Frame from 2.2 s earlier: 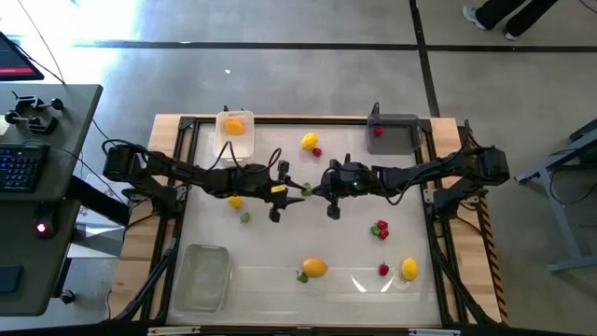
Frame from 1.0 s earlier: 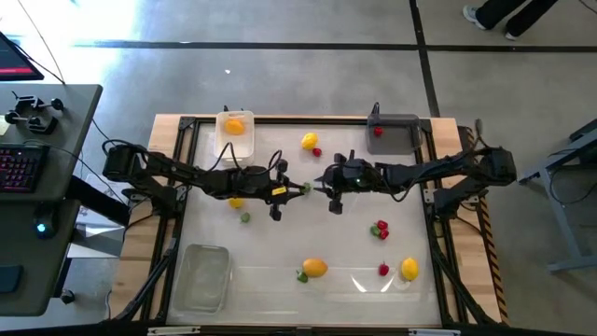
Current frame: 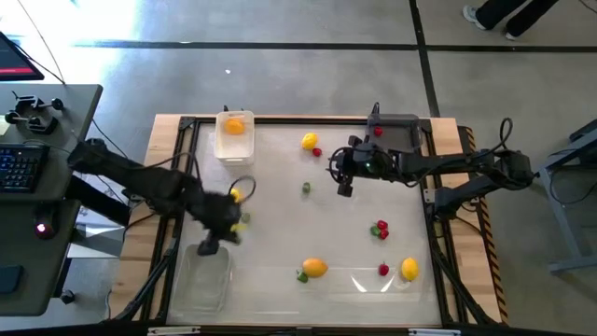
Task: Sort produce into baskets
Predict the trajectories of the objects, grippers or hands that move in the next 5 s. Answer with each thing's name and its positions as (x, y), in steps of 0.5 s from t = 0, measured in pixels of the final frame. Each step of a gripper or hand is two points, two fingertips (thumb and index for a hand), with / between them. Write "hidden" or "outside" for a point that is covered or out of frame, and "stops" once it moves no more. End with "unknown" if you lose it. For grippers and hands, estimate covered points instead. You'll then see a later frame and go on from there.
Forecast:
robot's left gripper: (236, 239)/(235, 242) (207, 256)/(207, 259) (205, 257)/(204, 263) (204, 258)/(202, 265) (243, 234)/(243, 234) (276, 202)/(276, 202) (283, 191)/(283, 191) stops
robot's right gripper: (327, 169)/(329, 161) (329, 171)/(331, 163) (328, 171)/(330, 163) (327, 174)/(329, 166) (327, 174)/(329, 166) (334, 183)/(334, 182) (363, 215)/(363, 215) (381, 220)/(385, 214) (380, 225)/(382, 217) stops

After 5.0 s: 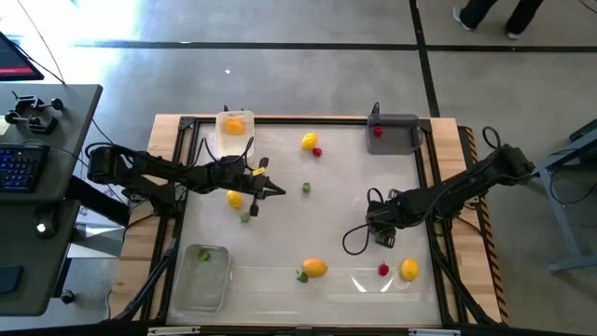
robot's right gripper: (381, 227)/(385, 217) (380, 227)/(384, 217) (382, 223)/(383, 220) (373, 190)/(374, 188) (371, 138)/(373, 137) (382, 130)/(384, 129) (378, 138)/(380, 137) (374, 138)/(381, 135) (378, 129)/(384, 126) (360, 152)/(360, 151) (350, 174)/(350, 174)

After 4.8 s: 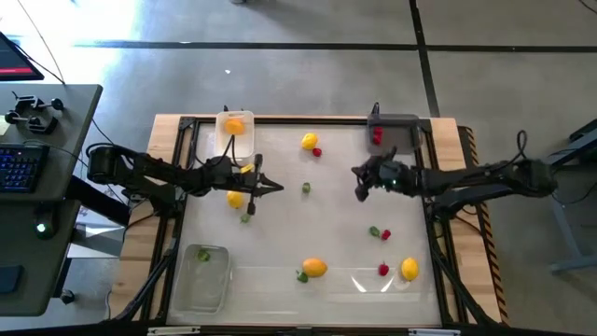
robot's left gripper: (284, 188)/(284, 189) (284, 190)/(284, 190) (292, 166)/(292, 166) (300, 153)/(302, 158) (304, 145)/(309, 155) (299, 133)/(306, 144) stops
robot's right gripper: (352, 170)/(352, 170) (348, 175)/(348, 175) (350, 165)/(350, 165) (352, 154)/(352, 154) (350, 152)/(350, 152) stops

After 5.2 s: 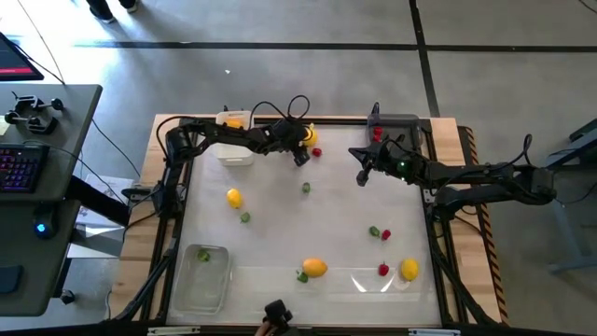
yellow lemon: (309, 138) (308, 135) (307, 132) (307, 130) (307, 130) (306, 130) (304, 130) (293, 127) hidden hidden (234, 136)
hand on the left: (275, 333)/(274, 325) (273, 330)/(275, 320) (272, 326)/(276, 315) (271, 322)/(277, 311) (272, 317)/(281, 305) (273, 312)/(283, 300) (268, 311)/(278, 298) (255, 324)/(262, 313) outside (185, 334)/(180, 327) outside
robot's left gripper: (300, 137)/(306, 146) (299, 134)/(302, 139) (295, 126)/(298, 137) (302, 118)/(305, 131) (303, 114)/(303, 128) (304, 122)/(302, 134) (301, 124)/(299, 135) (287, 124)/(286, 130) (258, 118)/(259, 123) (232, 128)/(232, 134) (227, 133)/(228, 138)

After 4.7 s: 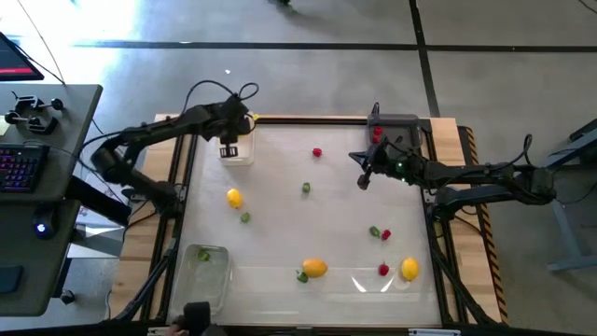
yellow lemon: hidden (234, 136) (224, 139) stops
hand on the left: (185, 334)/(180, 327) outside outside outside outside outside outside outside (235, 333)/(239, 322) outside outside
robot's left gripper: (232, 129)/(233, 134) (229, 135)/(231, 140) (223, 138)/(227, 141) (218, 141)/(223, 144) (218, 130)/(227, 136) (237, 127)/(242, 132) (252, 121)/(253, 121) (257, 113)/(257, 113) (281, 120)/(281, 120) (284, 137)/(284, 137) (273, 158)/(273, 158)
robot's right gripper: (349, 155)/(349, 155) (349, 155)/(349, 155) (349, 155)/(349, 155) (349, 155)/(349, 155) (349, 155)/(349, 155) (349, 155)/(349, 155) (349, 155)/(349, 155) (349, 155)/(349, 155) (349, 154)/(349, 154) (348, 156)/(348, 156) (342, 170)/(342, 170)

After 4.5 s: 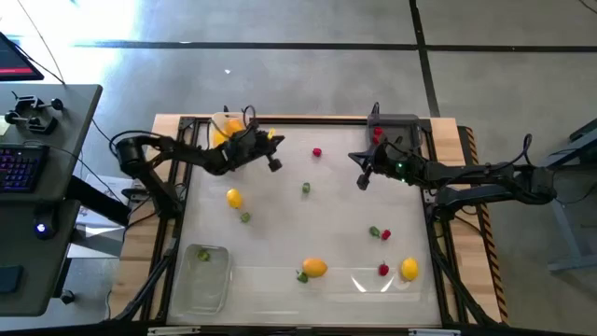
small green pepper: (374, 231) hidden hidden hidden hidden hidden hidden (312, 195) (308, 183) (309, 179) (294, 185)
robot's left gripper: (284, 137)/(284, 137) (273, 158)/(273, 158) (278, 176)/(278, 176) (280, 191)/(280, 191) (280, 190)/(280, 190) (280, 191)/(280, 191) (280, 190)/(280, 190) (287, 199)/(287, 199) (302, 186)/(301, 192) stops
robot's right gripper: (348, 156)/(348, 156) (342, 170)/(342, 170) (359, 196)/(359, 196) (369, 225)/(373, 218) (371, 233)/(376, 226) (368, 237)/(372, 230) (361, 231)/(362, 230) (310, 195)/(311, 193) (306, 182)/(306, 180) (307, 180)/(307, 178) (293, 184)/(292, 182)

